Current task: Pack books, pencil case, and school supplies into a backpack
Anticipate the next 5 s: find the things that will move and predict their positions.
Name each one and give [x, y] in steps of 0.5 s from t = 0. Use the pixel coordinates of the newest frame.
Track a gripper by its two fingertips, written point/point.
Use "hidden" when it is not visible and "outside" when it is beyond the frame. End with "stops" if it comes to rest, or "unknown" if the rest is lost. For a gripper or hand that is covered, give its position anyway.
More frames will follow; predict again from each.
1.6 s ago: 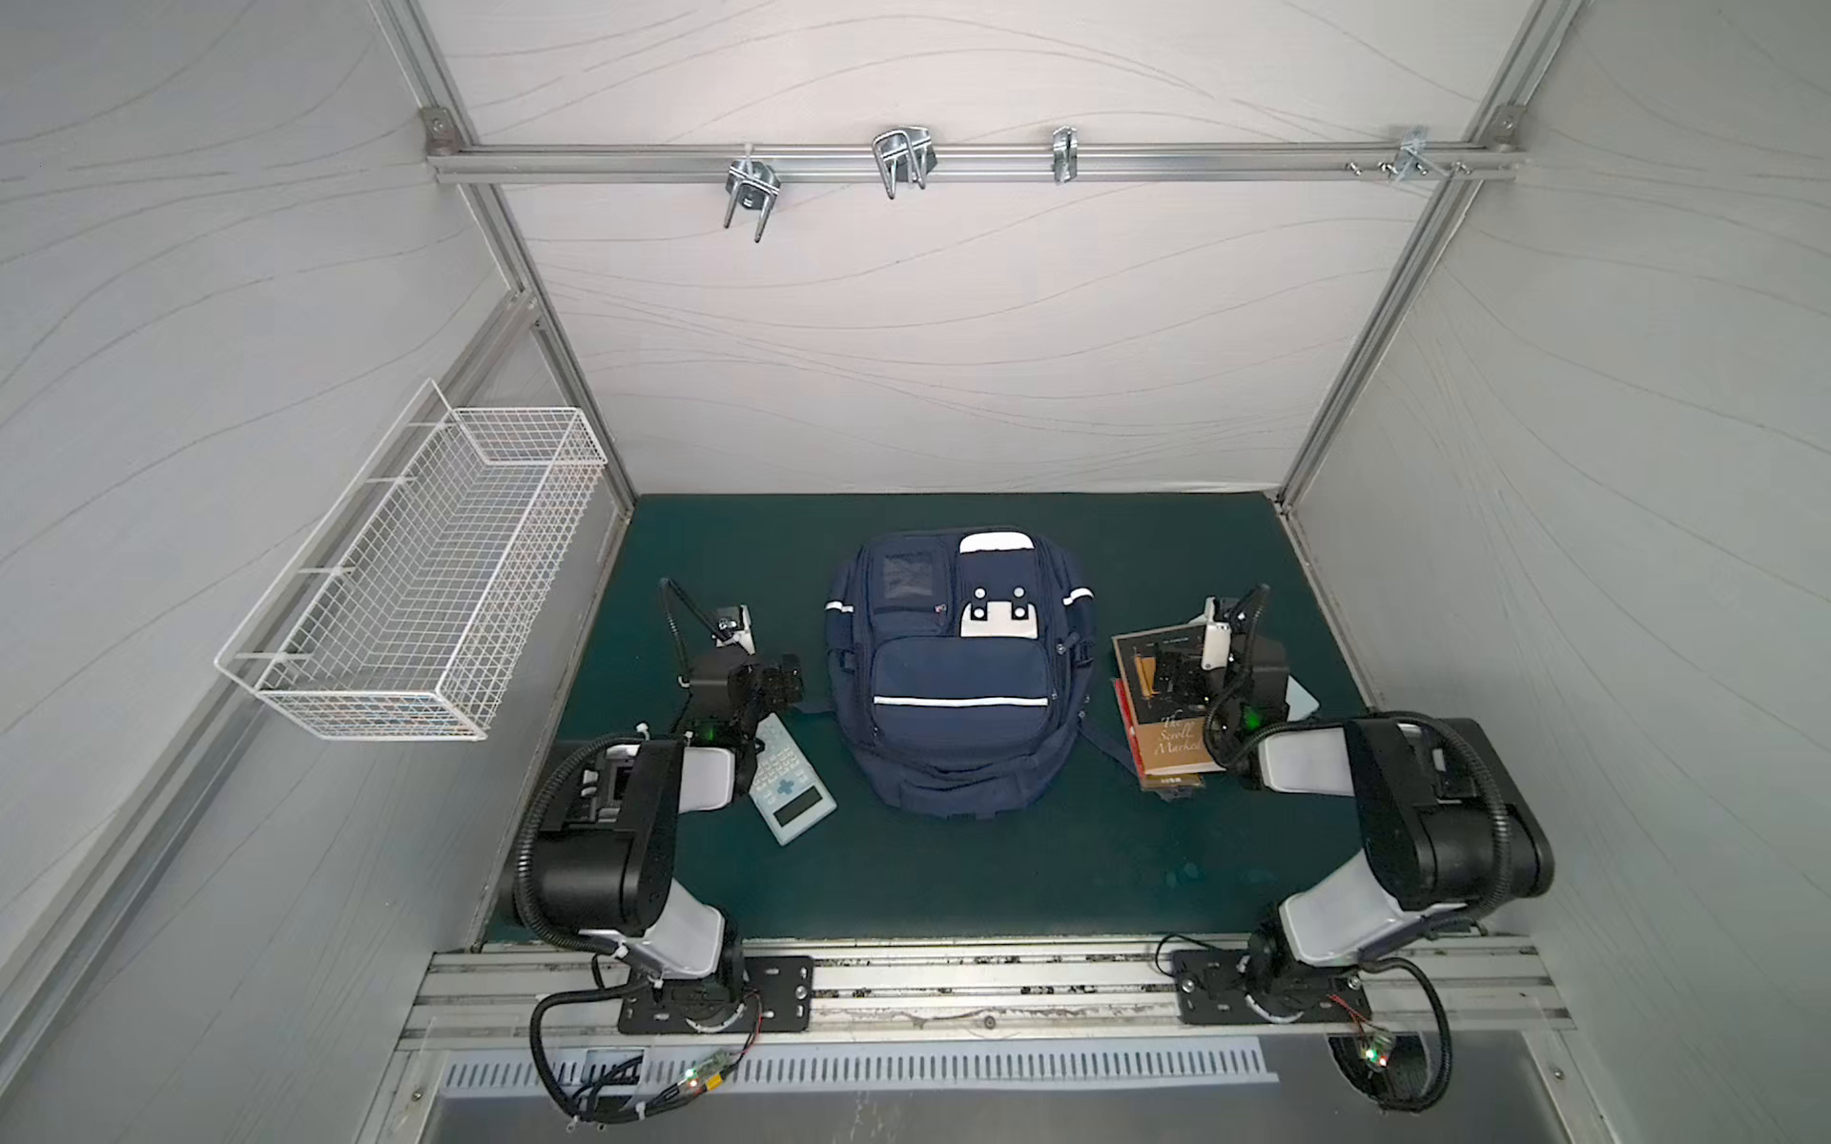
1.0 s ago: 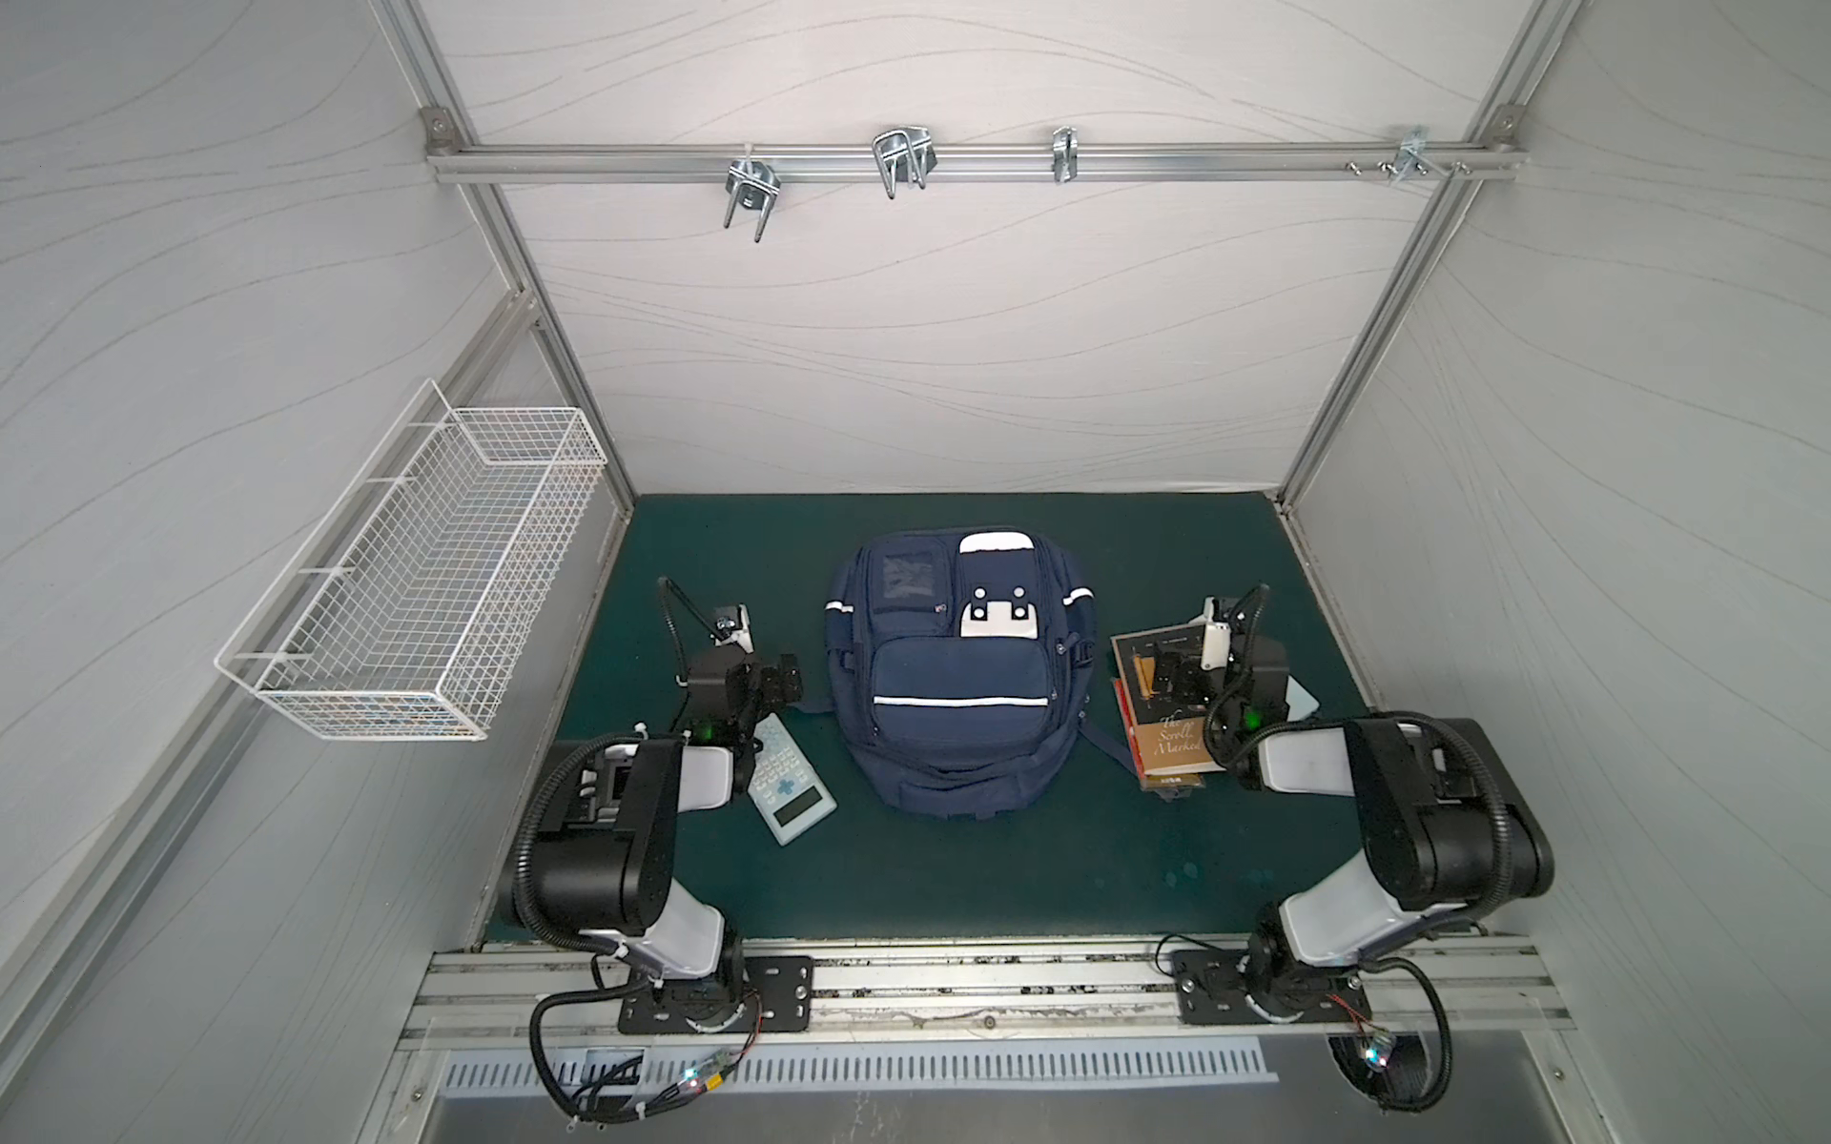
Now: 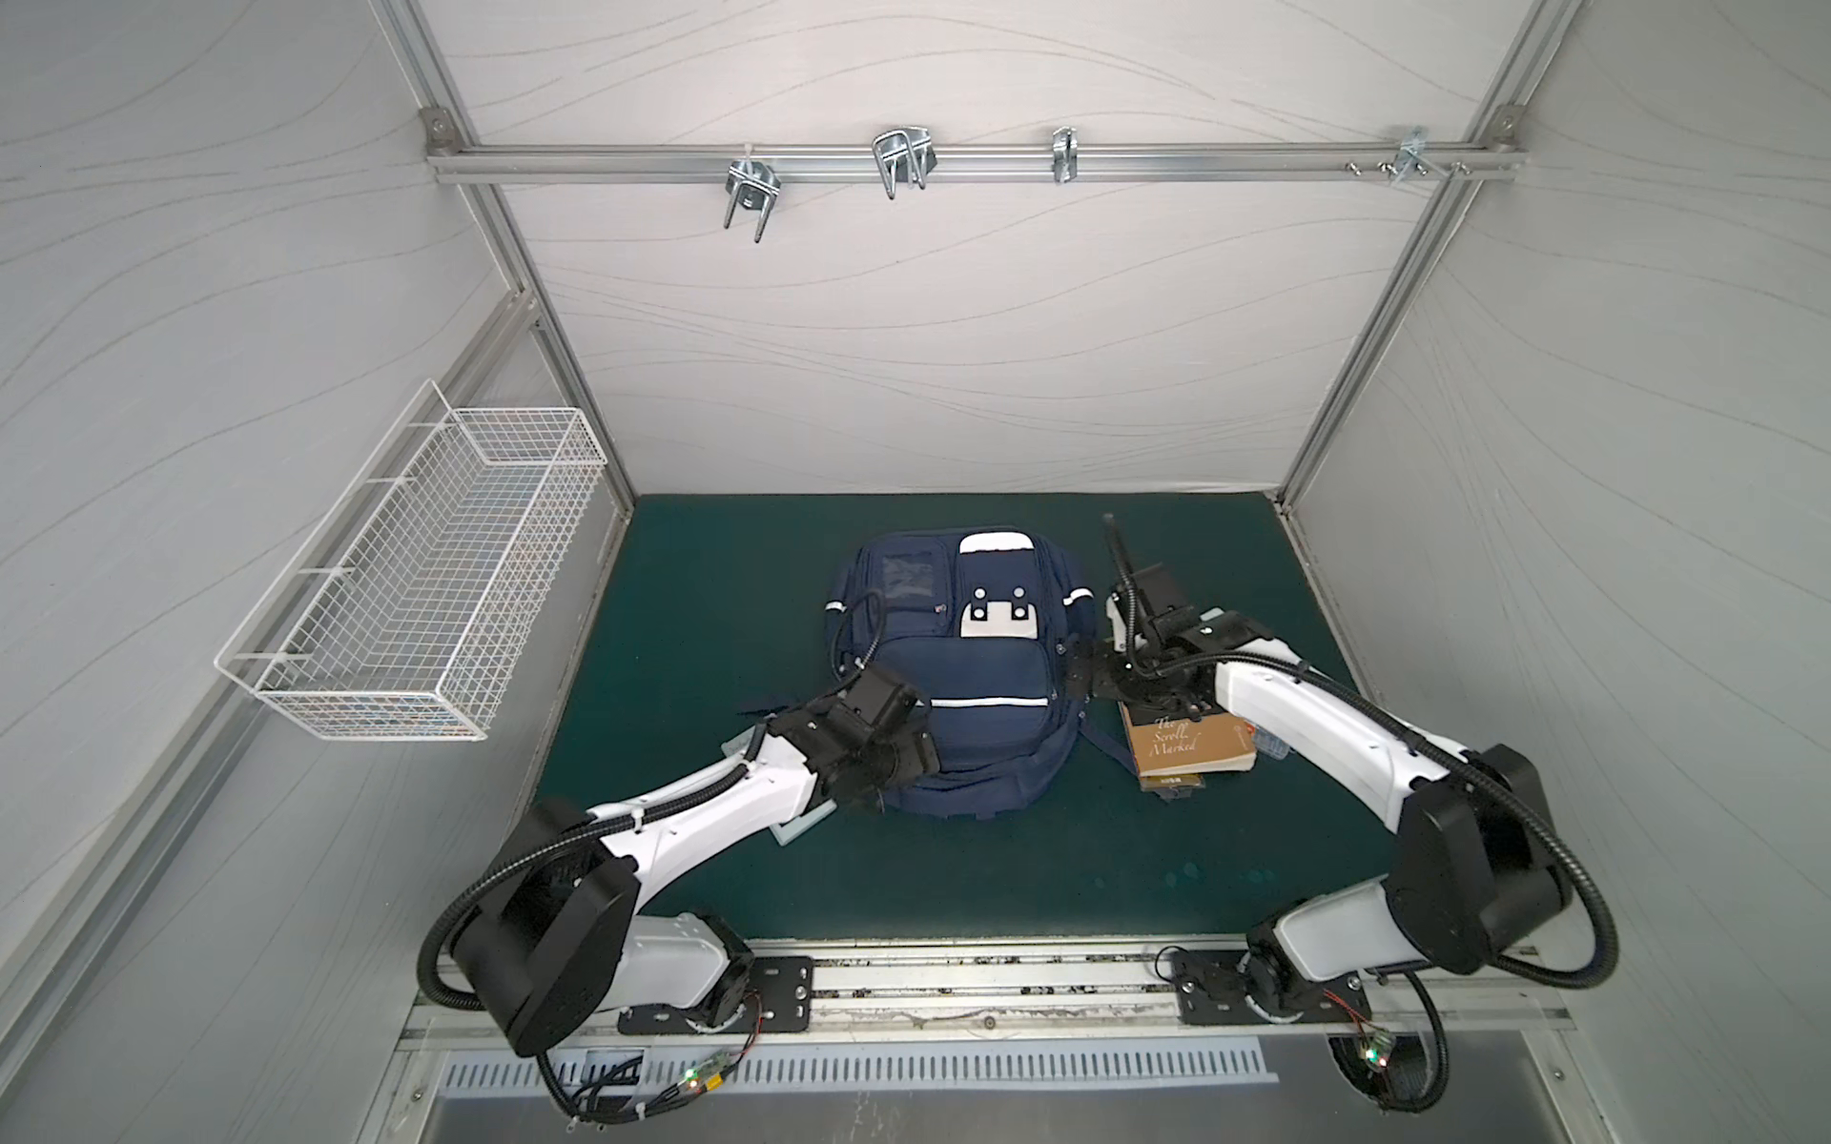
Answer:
navy backpack: [958, 672] [962, 648] [965, 624] [962, 610] [949, 611] [937, 613] [927, 619] stops
left gripper: [924, 738]/[933, 766] [896, 696]/[898, 721] [867, 654]/[862, 676] [869, 646]/[862, 664] [917, 687]/[916, 702] [957, 721]/[960, 733] [967, 724]/[969, 736] [979, 723]/[983, 735] [998, 712]/[1004, 726] [1010, 704]/[1016, 718] [986, 720]/[992, 732]
right gripper: [1070, 655]/[1073, 684] [1045, 674]/[1045, 698] [1019, 692]/[1018, 712] [1004, 697]/[1002, 714] [1004, 682]/[1005, 697] [1001, 669]/[1004, 683] [988, 667]/[990, 682] [978, 665]/[981, 679] stops

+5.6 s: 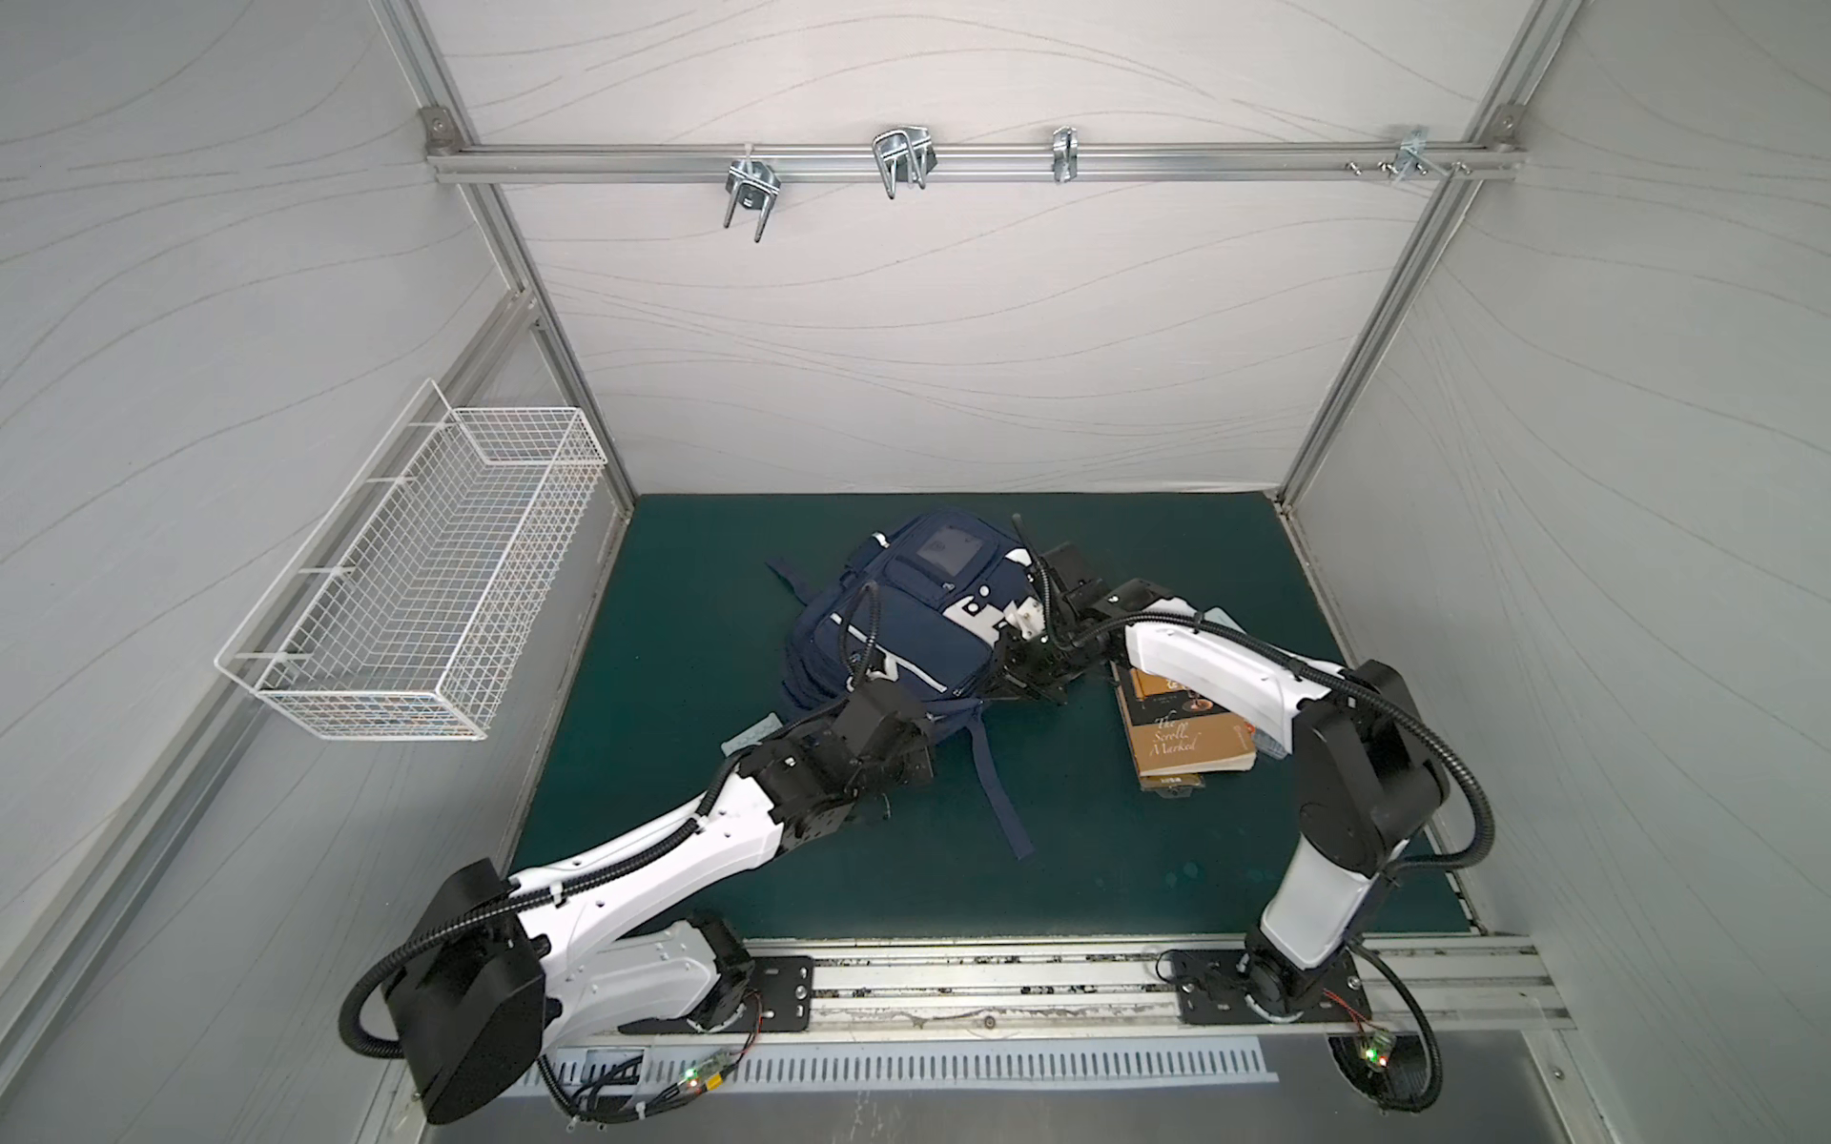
navy backpack: [921, 626] [927, 632] [935, 638] [937, 637] [943, 637] [950, 643] stops
left gripper: [927, 738]/[933, 749] [913, 755]/[918, 766] [921, 758]/[927, 769] [926, 752]/[932, 763] [923, 741]/[929, 753] [913, 752]/[918, 764] [885, 739]/[890, 752] [858, 726]/[861, 740] stops
right gripper: [996, 658]/[998, 672] [993, 652]/[996, 666] [973, 701]/[978, 715] [988, 692]/[993, 706] [1019, 674]/[1022, 689] [1002, 692]/[1007, 707] [1018, 679]/[1023, 693] [1035, 666]/[1038, 680] [1016, 689]/[1020, 704] [1000, 714]/[1006, 728] [1003, 698]/[1010, 715]

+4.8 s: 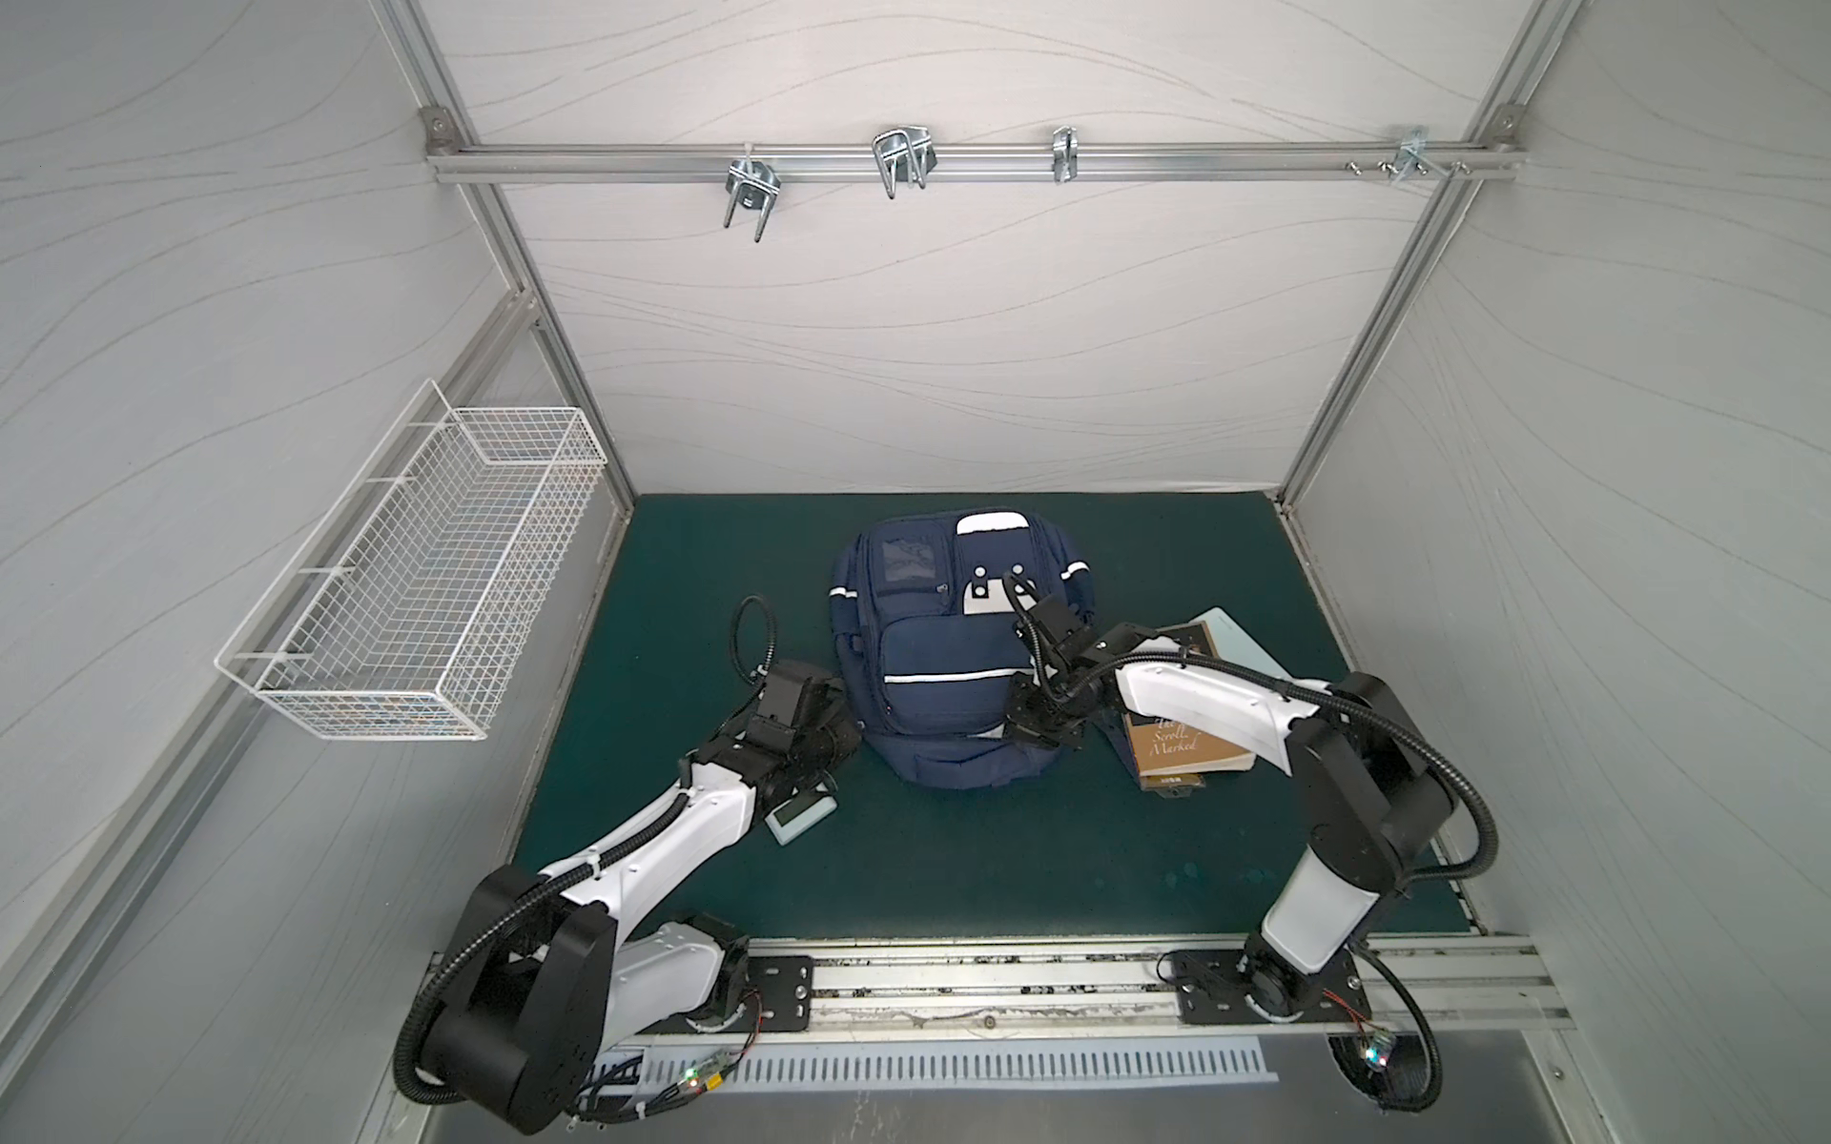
left gripper: [855, 726]/[858, 741] [871, 722]/[871, 746] [895, 718]/[895, 746] [938, 704]/[935, 733] [983, 689]/[978, 718] [1027, 655]/[1025, 674] [1013, 638]/[1014, 654] [989, 628]/[992, 643] [986, 628]/[989, 642] stops
right gripper: [1010, 712]/[1016, 726] [996, 681]/[1004, 700] [996, 681]/[1002, 696] [1005, 659]/[1010, 673] [1016, 634]/[1019, 648] [1025, 613]/[1028, 627] [1033, 620]/[1047, 636] [1032, 639]/[1064, 667] [1006, 638]/[1035, 684] [1002, 644]/[1025, 681] [1004, 636]/[1017, 661]

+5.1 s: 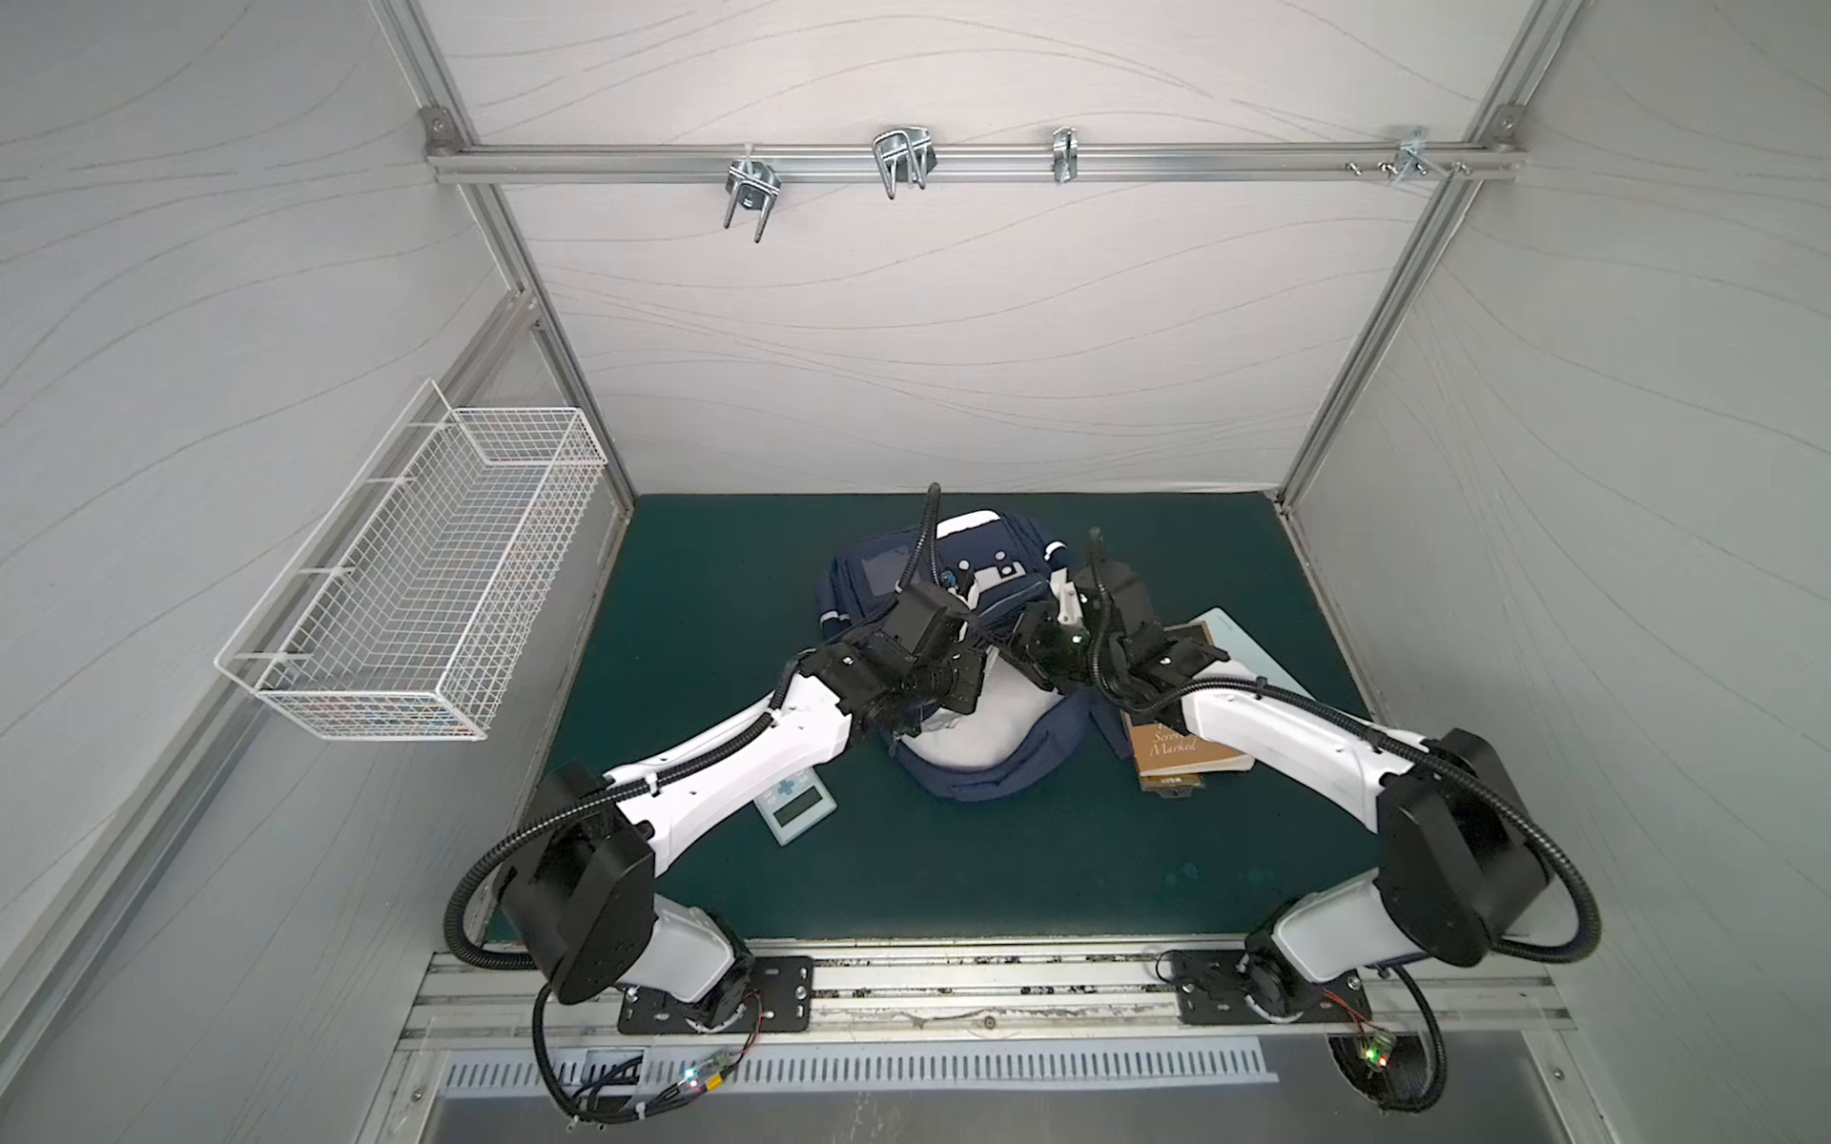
brown and black book: [1179, 701] [1179, 701] [1179, 701] [1179, 701] [1179, 701] [1179, 701] [1176, 701] [1159, 701] [1143, 701] [1132, 703] [1128, 710]
left gripper: [978, 641]/[981, 655] [1015, 633]/[1019, 653] [1023, 628]/[1028, 647] [1011, 627]/[1015, 643] [1004, 626]/[1007, 641] [1005, 630]/[1008, 645] stops
right gripper: [1004, 635]/[1016, 658] [1022, 625]/[1031, 651] [1078, 653]/[1088, 678] [1157, 697]/[1170, 717] [1210, 705]/[1223, 726] [1204, 695]/[1220, 721] [1219, 677]/[1232, 706] [1195, 699]/[1213, 731] [1170, 722]/[1193, 757] [1152, 739]/[1178, 775] [1143, 749]/[1169, 781]

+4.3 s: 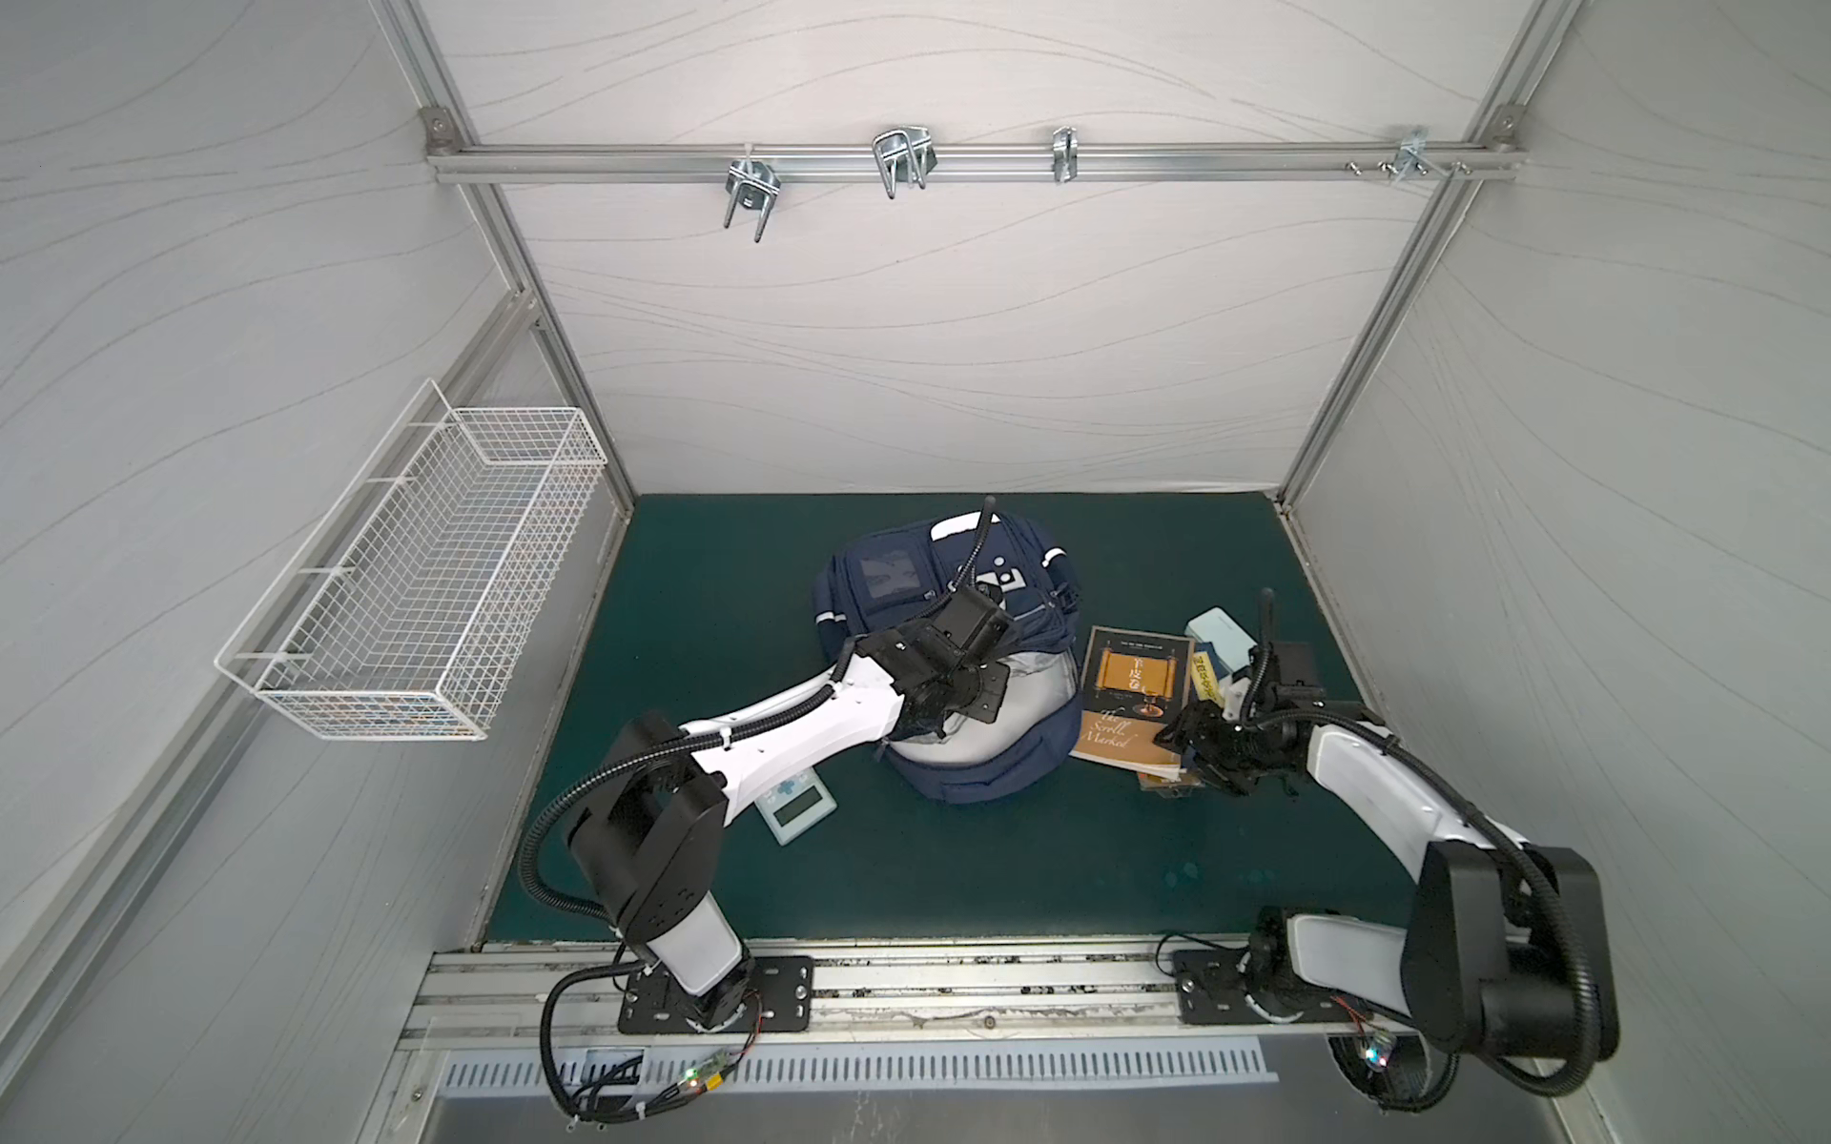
brown and black book: [1133, 701] [1130, 707] [1126, 714] [1124, 718] [1121, 706] [1121, 701] [1145, 683] [1115, 703] [1028, 729] [988, 691] [981, 685]
left gripper: [1007, 646]/[1010, 661] [1006, 643]/[1009, 657] [1005, 640]/[1008, 654] [1004, 638]/[1007, 652] [1004, 638]/[1007, 652] [1004, 638]/[1007, 652] [992, 632]/[995, 647] [982, 627]/[985, 641] [977, 620]/[980, 634] stops
right gripper: [1156, 735]/[1182, 772] [1147, 745]/[1173, 779] [1138, 755]/[1164, 785] [1127, 766]/[1156, 795] [1116, 755]/[1144, 786] [1139, 752]/[1150, 766] [1158, 738]/[1168, 752] [1136, 758]/[1144, 771] [1057, 770]/[1065, 781] [1005, 711]/[1014, 724] [1000, 702]/[1009, 716]

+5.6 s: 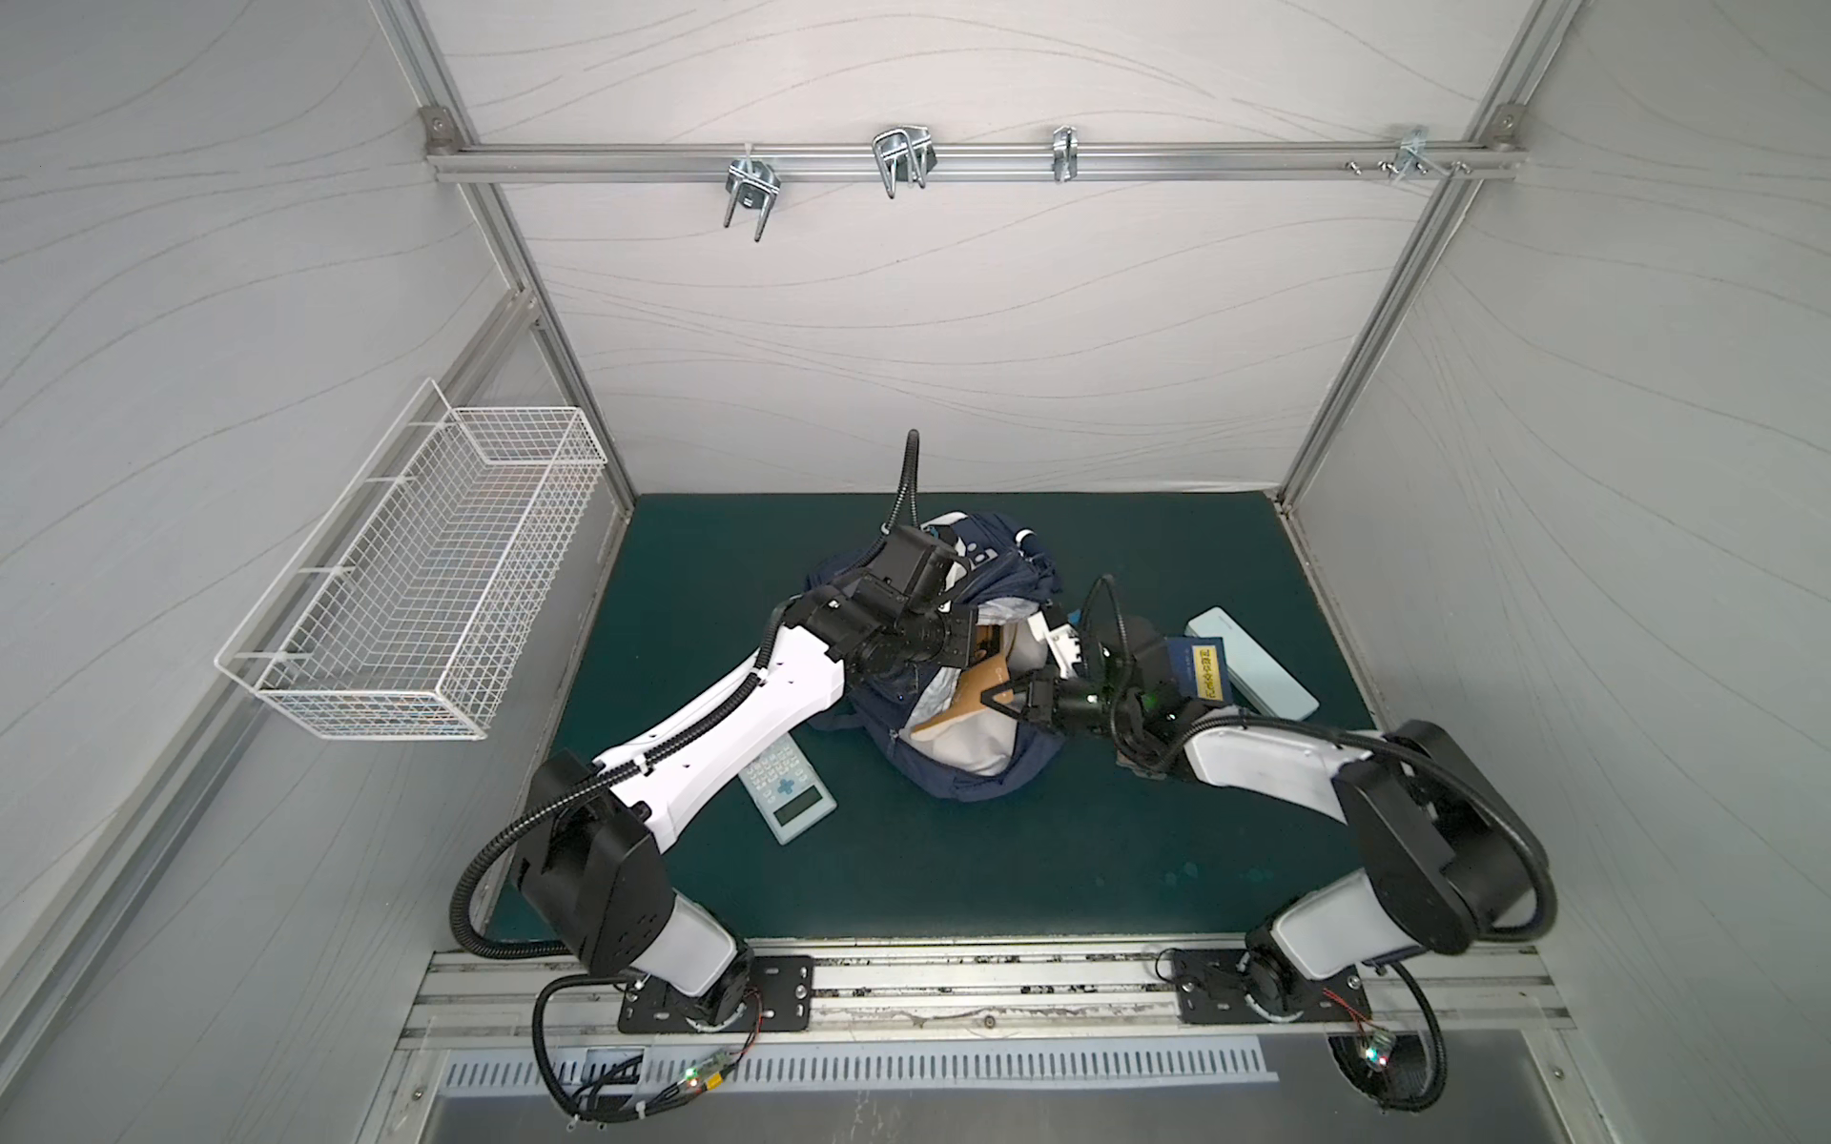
blue book with yellow label: [1182, 698] [1182, 698] [1182, 698] [1182, 698] [1182, 698] [1179, 692] [1179, 689] [1179, 675] [1070, 689] [1013, 715] [973, 681]
right gripper: [981, 692]/[990, 706] [971, 704]/[982, 719] [1109, 713]/[1126, 736] [1204, 737]/[1228, 769] [1204, 736]/[1221, 777] [1205, 720]/[1214, 759] [1210, 732]/[1219, 749] [1210, 701]/[1219, 715] [1119, 715]/[1127, 729] [1056, 724]/[1061, 738] [978, 666]/[984, 684]

